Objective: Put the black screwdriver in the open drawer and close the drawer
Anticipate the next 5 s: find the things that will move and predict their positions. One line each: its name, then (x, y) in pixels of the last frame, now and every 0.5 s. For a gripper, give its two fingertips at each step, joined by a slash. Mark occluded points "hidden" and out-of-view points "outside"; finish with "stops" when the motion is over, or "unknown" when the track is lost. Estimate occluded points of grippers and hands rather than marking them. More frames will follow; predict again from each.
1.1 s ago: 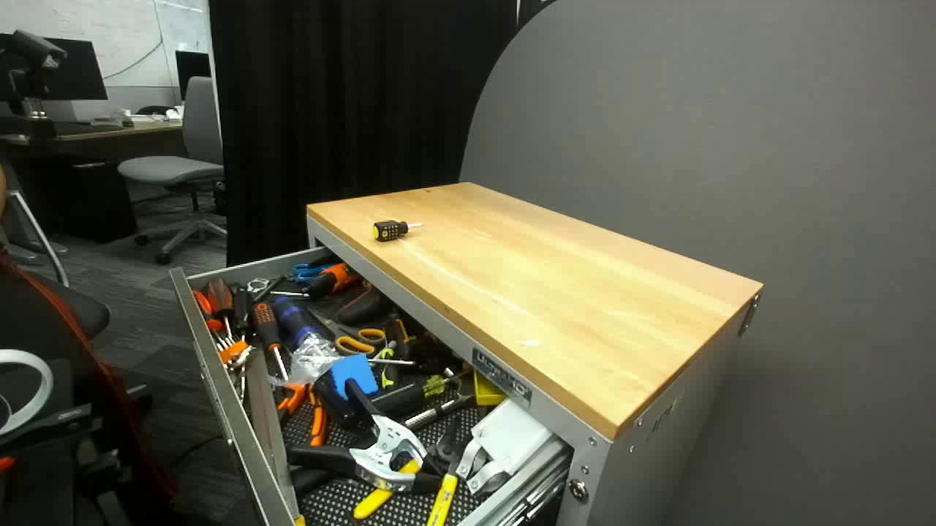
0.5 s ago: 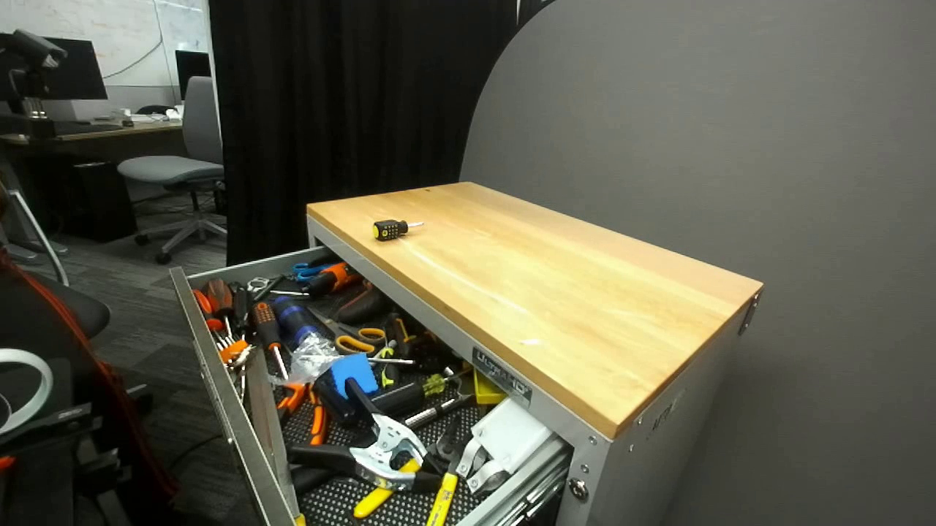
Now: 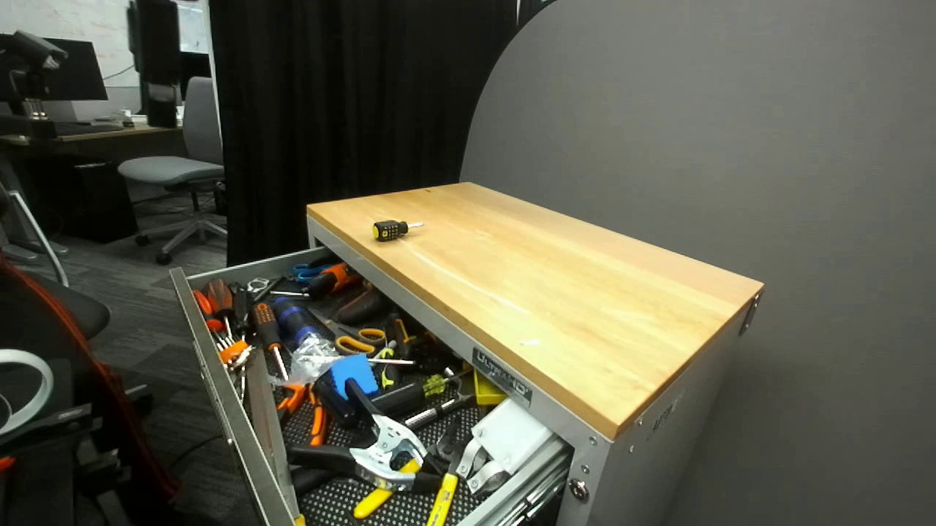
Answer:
stubby black and yellow screwdriver: (393, 229) (393, 229) (395, 229) (396, 228) (398, 228) (398, 228) (401, 228) (398, 228) (323, 250) (282, 317) (288, 331)
gripper: (163, 123)/(155, 111) (271, 185)/(249, 168) (328, 206)/(304, 189) (364, 222)/(340, 206) (391, 225)/(368, 214) (406, 225)/(386, 217) (400, 238)/(392, 233) (399, 238)/(393, 233) (320, 259)/(317, 253) (269, 287)/(265, 271) (196, 343)/(202, 314)

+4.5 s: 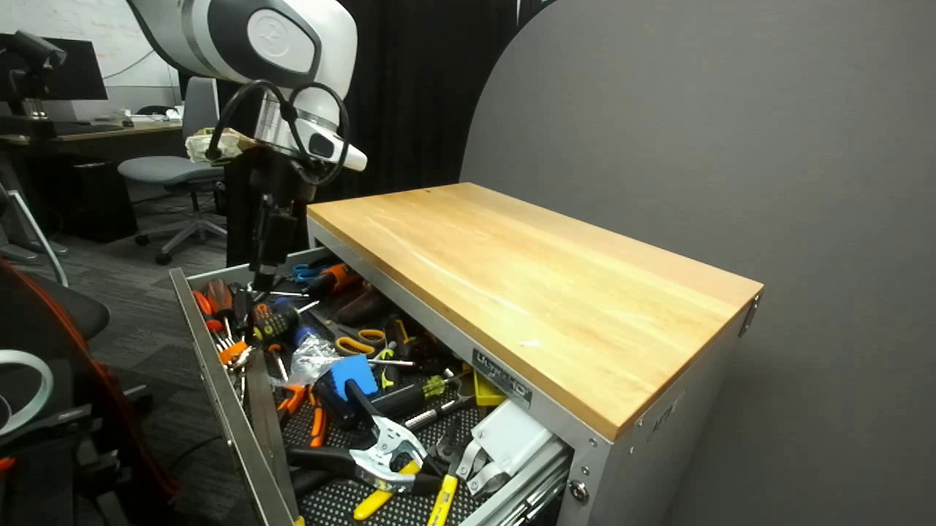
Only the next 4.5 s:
stubby black and yellow screwdriver: (279, 321) (289, 332) (295, 339) (302, 336) (317, 330) hidden hidden hidden hidden hidden
metal tool drawer: (366, 389) (366, 389) (366, 389) (371, 387) (388, 383) (408, 380) (427, 376) (438, 371) stops
gripper: (265, 289)/(261, 273) (190, 347)/(198, 317) (132, 404)/(145, 378) (176, 415)/(177, 413) (238, 392)/(239, 390) (300, 357)/(301, 355) (335, 334)/(336, 332) (357, 313)/(358, 310) (358, 299)/(358, 294) (302, 247)/(295, 227)

